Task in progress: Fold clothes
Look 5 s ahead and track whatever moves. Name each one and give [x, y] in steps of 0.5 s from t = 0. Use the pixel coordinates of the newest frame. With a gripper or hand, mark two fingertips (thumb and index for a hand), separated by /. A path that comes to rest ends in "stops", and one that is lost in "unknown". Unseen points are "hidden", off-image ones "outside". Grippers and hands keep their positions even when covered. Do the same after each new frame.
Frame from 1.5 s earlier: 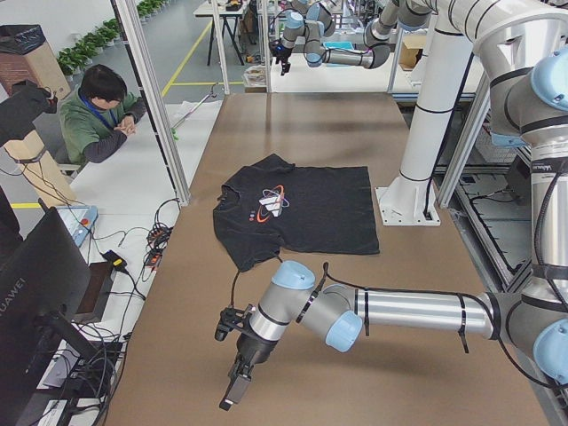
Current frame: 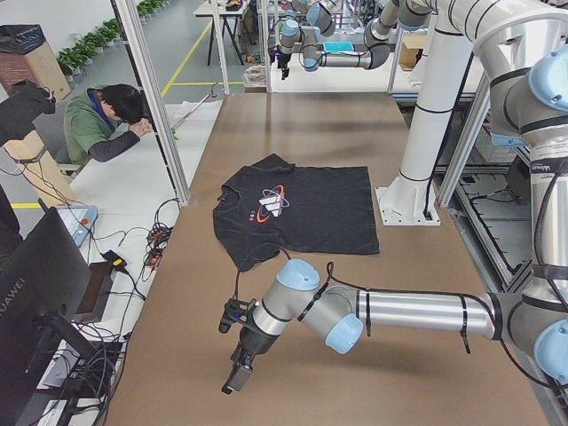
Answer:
left gripper: [226, 393]/[226, 389] [223, 351]/[223, 346] [221, 309]/[220, 304] [218, 267]/[217, 261] [215, 255]/[215, 250] [213, 245]/[213, 241] [211, 239]/[212, 234] stops
right gripper: [283, 80]/[284, 77] [278, 94]/[279, 91] [273, 108]/[274, 105] [268, 121]/[268, 119] [269, 133]/[270, 131] [271, 145]/[271, 142] [272, 153]/[273, 150] stops

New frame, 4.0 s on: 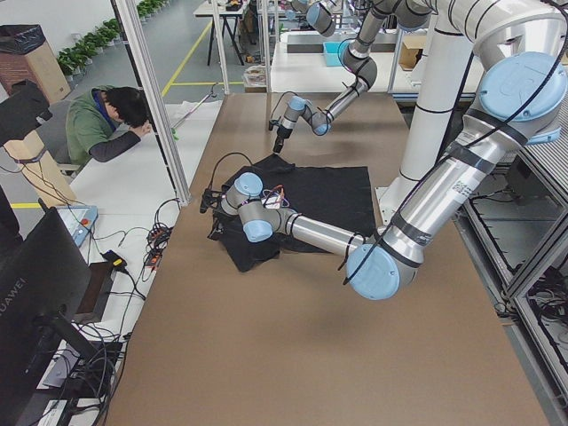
left gripper: [211, 239]/[212, 234] [211, 239]/[212, 235] [211, 240]/[212, 235] [211, 241]/[212, 237] [211, 243]/[211, 239] [210, 244]/[211, 240] [211, 244]/[212, 240] [219, 251]/[219, 247] [235, 267]/[235, 262] [244, 275]/[244, 270] [244, 275]/[244, 271]
right gripper: [275, 155]/[276, 153] [274, 154]/[275, 152] [273, 152]/[274, 151] [265, 158]/[266, 156] [257, 164]/[258, 163] [253, 168]/[254, 167] [254, 170]/[254, 167] [256, 162]/[256, 158] [261, 143]/[261, 139] [265, 129]/[265, 127] [266, 128]/[266, 126]

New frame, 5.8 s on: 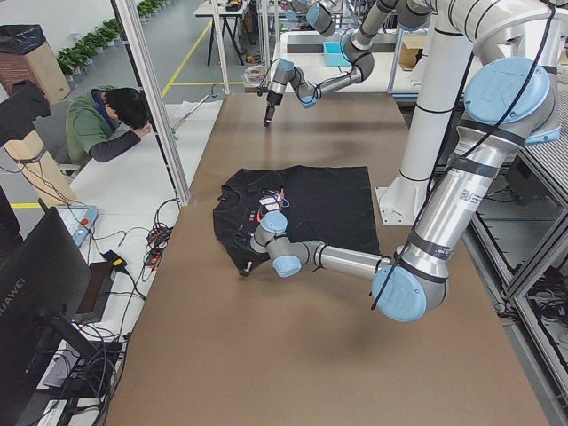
left gripper: [243, 275]/[243, 272] [245, 256]/[245, 253] [247, 237]/[247, 234] [248, 222]/[248, 219] [248, 213]/[248, 211] [248, 206]/[248, 203] [248, 204]/[248, 199] [265, 213]/[265, 207] [285, 223]/[285, 218] [305, 234]/[305, 229] [314, 234]/[314, 228]
right gripper: [266, 127]/[266, 124] [266, 127]/[266, 124] [266, 127]/[266, 124] [266, 127]/[266, 124] [266, 127]/[266, 124] [266, 127]/[266, 124] [266, 127]/[266, 124] [280, 130]/[280, 127] [296, 134]/[296, 131] [313, 138]/[313, 134] [332, 149]/[331, 145]

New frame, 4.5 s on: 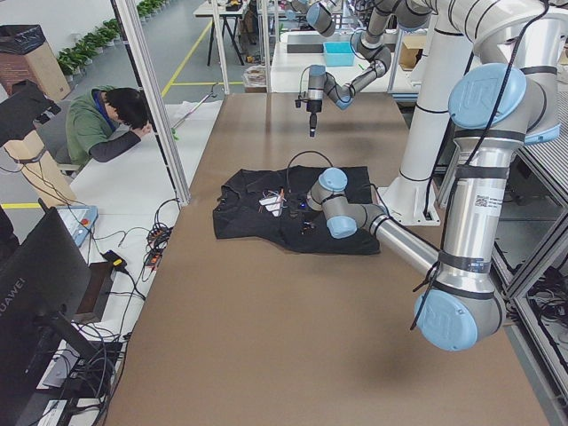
left gripper: [305, 234]/[305, 229] [314, 234]/[314, 229] [322, 233]/[321, 228] [323, 233]/[322, 228] [323, 233]/[322, 228] [323, 234]/[322, 229] [323, 235]/[322, 229] [329, 238]/[328, 232] [346, 245]/[345, 240] [358, 250]/[357, 245] [366, 254]/[365, 249]
right gripper: [312, 138]/[312, 134] [332, 149]/[331, 145] [350, 159]/[349, 156] [360, 166]/[360, 162] [364, 169]/[363, 165] [365, 170]/[364, 168] [365, 169]/[364, 167] [365, 167]/[364, 165] [365, 164]/[364, 162] stops

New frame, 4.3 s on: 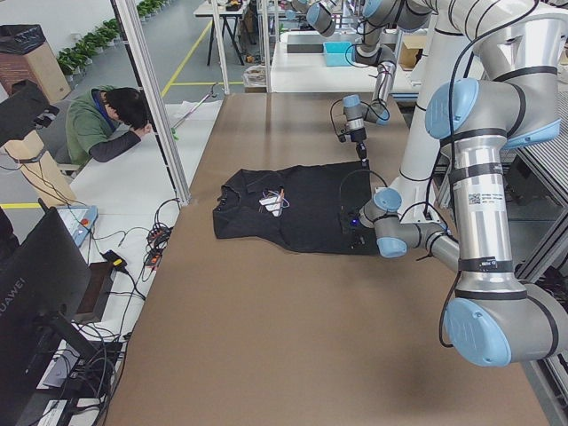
black printed T-shirt: [300, 208] [300, 207] [300, 207] [300, 206] [303, 204] [306, 202] [309, 200] [317, 199] [326, 197] [318, 198] [307, 201]
left gripper: [354, 248]/[353, 243] [362, 252]/[361, 247] [370, 256]/[369, 251] [376, 257]/[375, 252] [376, 242]/[376, 237] [376, 227]/[376, 223] [376, 212]/[376, 209] [375, 199]/[375, 197] [374, 186]/[374, 184] [347, 192]/[347, 190] [317, 203]/[317, 200]
right gripper: [365, 162]/[364, 161] [364, 161]/[363, 159] [364, 160]/[363, 158] [363, 158]/[362, 156] [363, 151]/[362, 149] [362, 144]/[361, 142] [362, 137]/[361, 135] [358, 131]/[358, 130] [355, 126]/[354, 124] [340, 125]/[339, 123] [321, 128]/[321, 126]

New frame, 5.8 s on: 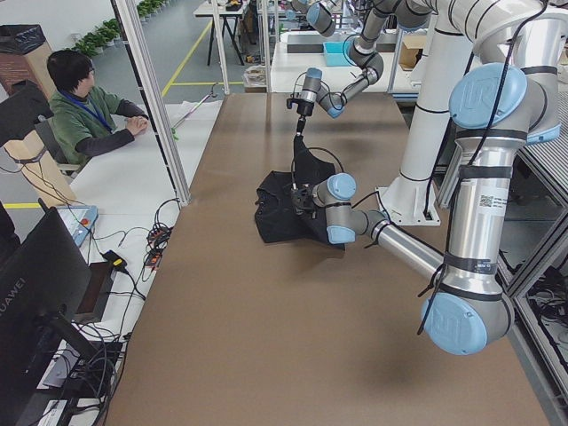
left gripper: [294, 209]/[294, 207] [286, 220]/[286, 217] [279, 230]/[279, 227] [275, 227]/[275, 225] [274, 218]/[274, 215] [273, 216]/[273, 212] [271, 216]/[271, 210] [272, 216]/[272, 209] stops
right gripper: [298, 136]/[298, 134] [293, 138]/[293, 137] [287, 141]/[287, 139] [284, 142]/[284, 140] [283, 142]/[283, 140] [282, 143]/[282, 141] [282, 145]/[281, 142] [295, 151]/[295, 148] [311, 158]/[310, 154] [326, 164]/[326, 161] [326, 166]/[326, 163]
hand on the left: [140, 117]/[147, 122] [123, 124]/[130, 130] [106, 131]/[112, 137] [97, 133]/[104, 139] [94, 132]/[102, 138] [96, 134]/[104, 138] [100, 135]/[107, 139] outside outside outside outside
hand on the right: [136, 118]/[141, 126] [119, 124]/[123, 132] [101, 131]/[104, 139] [93, 133]/[96, 141] [90, 132]/[94, 140] [93, 132]/[96, 141] [98, 134]/[100, 142] outside outside outside outside

